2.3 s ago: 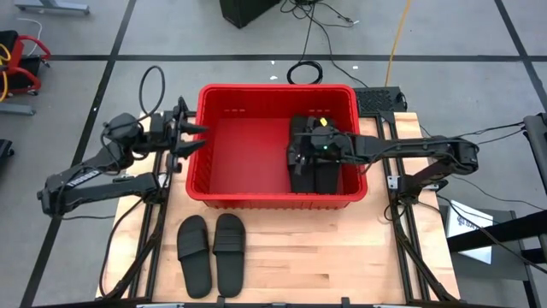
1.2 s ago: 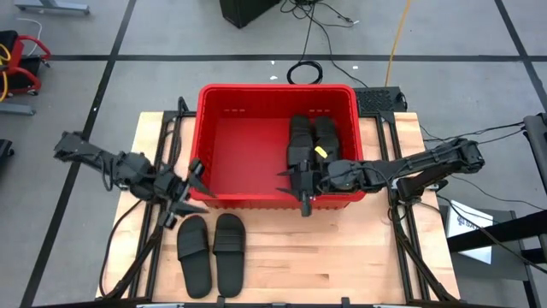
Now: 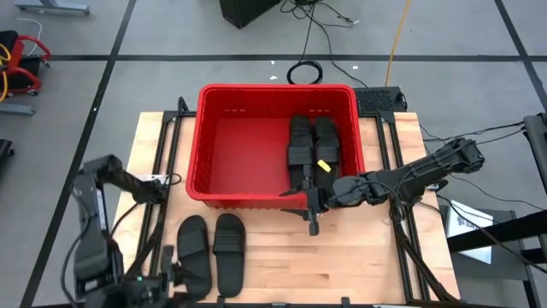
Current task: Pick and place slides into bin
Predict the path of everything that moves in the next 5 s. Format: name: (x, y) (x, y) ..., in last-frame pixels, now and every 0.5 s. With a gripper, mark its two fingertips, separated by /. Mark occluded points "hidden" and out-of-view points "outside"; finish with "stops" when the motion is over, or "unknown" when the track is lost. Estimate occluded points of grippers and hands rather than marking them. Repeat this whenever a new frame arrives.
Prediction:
black slide sandal: (194, 256) (194, 256) (194, 256) (194, 256) (194, 255) (194, 254) (194, 253) (193, 253) (193, 253) (190, 264) (191, 269)
robot's left gripper: (208, 282)/(206, 297) (213, 283)/(211, 296) (206, 270)/(205, 282) (201, 261)/(200, 272) (195, 246)/(195, 255) (190, 232)/(192, 240) (190, 231)/(192, 239) (191, 235)/(191, 236) (190, 236)/(190, 236) (188, 239)/(188, 240) (201, 254)/(201, 255)

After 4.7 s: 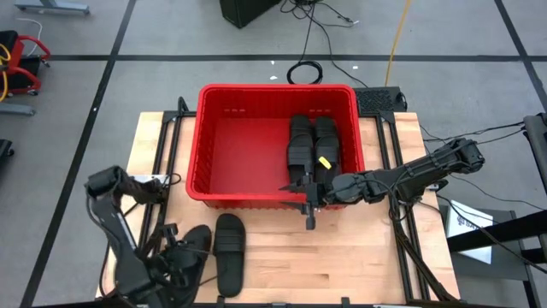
black slide sandal: (188, 268) (192, 269) (204, 227) (222, 174) (244, 139) (260, 137) (266, 140) (271, 142) stops
robot's left gripper: (191, 244)/(191, 244) (203, 249)/(203, 250) (215, 201)/(215, 203) (229, 149)/(229, 150) (248, 115)/(249, 116) (263, 116)/(263, 117) (267, 120)/(267, 121) (271, 125)/(271, 125) stops
robot's right gripper: (277, 200)/(277, 189) (277, 200)/(277, 189) (285, 179)/(288, 167) (308, 148)/(312, 137) (313, 121)/(319, 112) (310, 121)/(315, 112) (312, 115)/(318, 106) (309, 117)/(315, 108) stops

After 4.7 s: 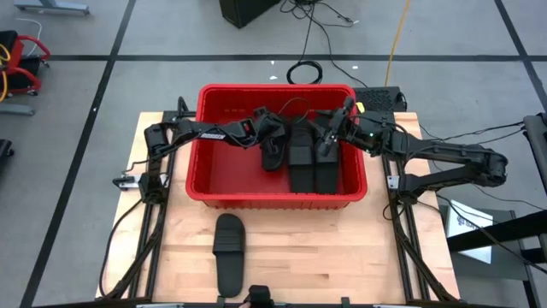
robot's left gripper: (275, 126)/(275, 127) (273, 124)/(273, 125) (272, 123)/(272, 124) (272, 124)/(273, 126) (278, 124)/(281, 134) (276, 125)/(278, 135) (276, 123)/(279, 133) (273, 128)/(275, 138) (274, 129)/(276, 140) (268, 125)/(271, 137) (251, 125)/(255, 137)
robot's right gripper: (308, 117)/(313, 108) (307, 118)/(312, 109) (307, 118)/(312, 109) (307, 118)/(312, 109) (307, 118)/(312, 109) (306, 118)/(311, 110) (302, 121)/(306, 113) (302, 121)/(306, 112) (302, 121)/(306, 112) (301, 124)/(305, 115) (301, 145)/(304, 135)

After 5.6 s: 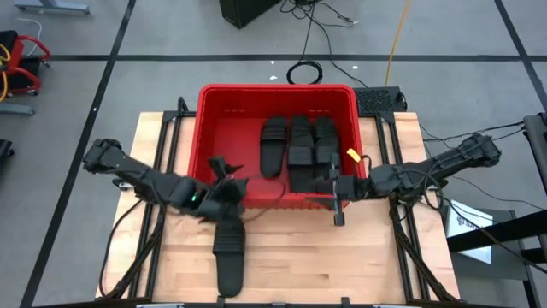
robot's left gripper: (244, 163)/(249, 176) (235, 208)/(238, 223) (232, 247)/(231, 262) (235, 259)/(233, 273) (236, 248)/(235, 261) (233, 241)/(233, 253) (233, 240)/(233, 253) (236, 239)/(235, 251) (234, 230)/(234, 242) (232, 231)/(232, 237) (232, 237)/(232, 237)
robot's right gripper: (303, 193)/(303, 181) (302, 210)/(301, 197) (301, 212)/(300, 200) (299, 224)/(296, 212) stops

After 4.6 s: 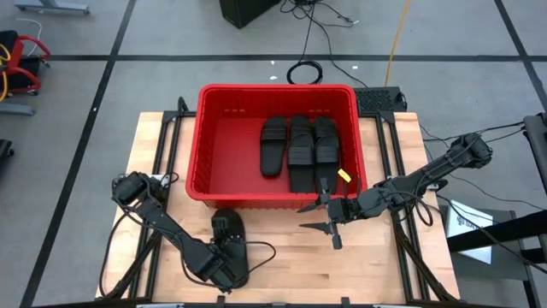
black slide sandal: (231, 248) (231, 248) (237, 270) (241, 277) (247, 273) (247, 233) (257, 185) (267, 146) (268, 142) (268, 148) (270, 154)
robot's left gripper: (232, 233)/(232, 236) (233, 238)/(233, 239) (241, 251)/(241, 251) (245, 260)/(245, 261) (255, 257)/(255, 257) (253, 215)/(253, 216) (253, 151)/(253, 152) (267, 121)/(267, 121) (266, 118)/(266, 119) (265, 129)/(265, 130) (271, 140)/(271, 140)
robot's right gripper: (299, 225)/(297, 213) (299, 225)/(297, 213) (299, 225)/(297, 213) (299, 225)/(297, 213) (299, 224)/(297, 212) (300, 200)/(301, 187) (307, 162)/(310, 151) (306, 140)/(309, 130) (309, 124)/(314, 115) (305, 122)/(309, 113) (303, 123)/(307, 114)

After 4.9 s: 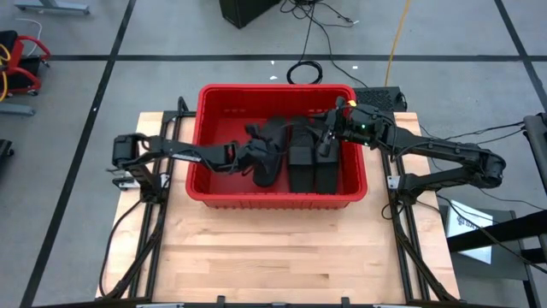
robot's left gripper: (271, 139)/(271, 139) (272, 144)/(272, 145) (273, 146)/(274, 149) (275, 149)/(277, 158) (269, 145)/(272, 156) (254, 137)/(258, 148) (241, 144)/(246, 157) (237, 162)/(241, 176) (235, 179)/(236, 194) (227, 182)/(228, 196) (217, 190)/(217, 206)
robot's right gripper: (304, 123)/(307, 114) (302, 126)/(306, 117) (302, 127)/(305, 118) (302, 127)/(305, 119) (301, 130)/(304, 121) (299, 142)/(300, 133) (300, 147)/(300, 138) (301, 170)/(299, 161) (307, 194)/(303, 183) (311, 201)/(306, 190) (332, 217)/(326, 205)

